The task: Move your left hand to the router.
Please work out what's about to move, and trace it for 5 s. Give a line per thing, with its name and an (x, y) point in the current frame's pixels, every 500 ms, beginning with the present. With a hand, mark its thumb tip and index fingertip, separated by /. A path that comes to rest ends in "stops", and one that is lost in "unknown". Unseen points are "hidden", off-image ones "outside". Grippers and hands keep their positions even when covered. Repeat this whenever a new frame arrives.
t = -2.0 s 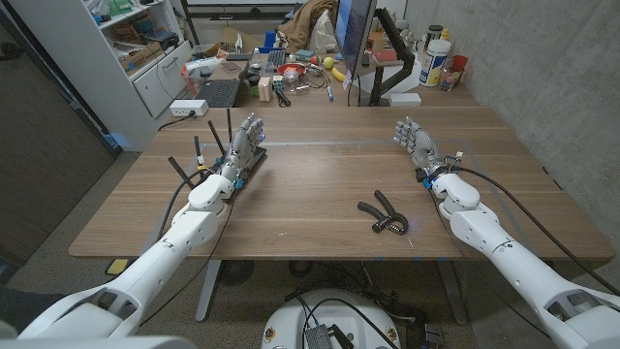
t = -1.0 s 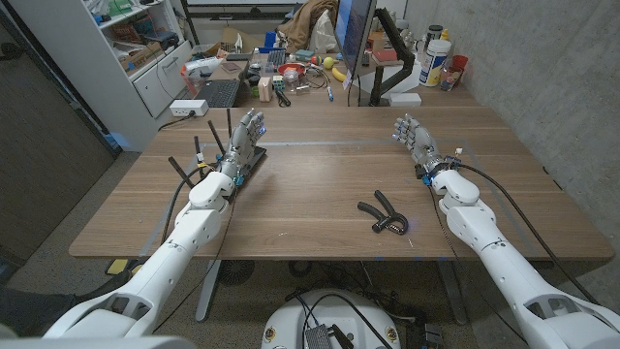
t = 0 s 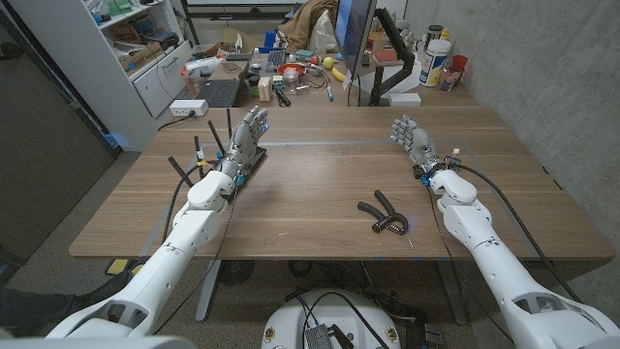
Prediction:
left robot hand: (265, 111)/(258, 107) (266, 111)/(259, 108) (263, 112)/(256, 110) (260, 113)/(252, 111) (257, 112)/(249, 110) (254, 111)/(247, 110) (251, 111)/(245, 111) (248, 114)/(244, 113) (244, 114)/(241, 113) stops

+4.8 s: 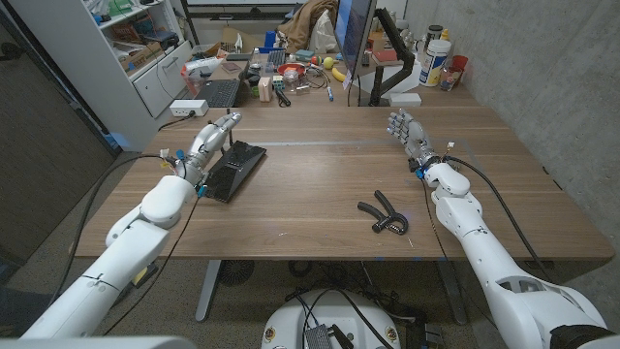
left robot hand: (240, 115)/(236, 113) (243, 120)/(237, 117) (244, 123)/(237, 119) (245, 126)/(236, 121) (244, 129)/(234, 123) (244, 133)/(233, 124) (245, 136)/(235, 127) (246, 140)/(235, 130) (245, 144)/(234, 134) (244, 145)/(233, 136) (245, 148)/(234, 139)

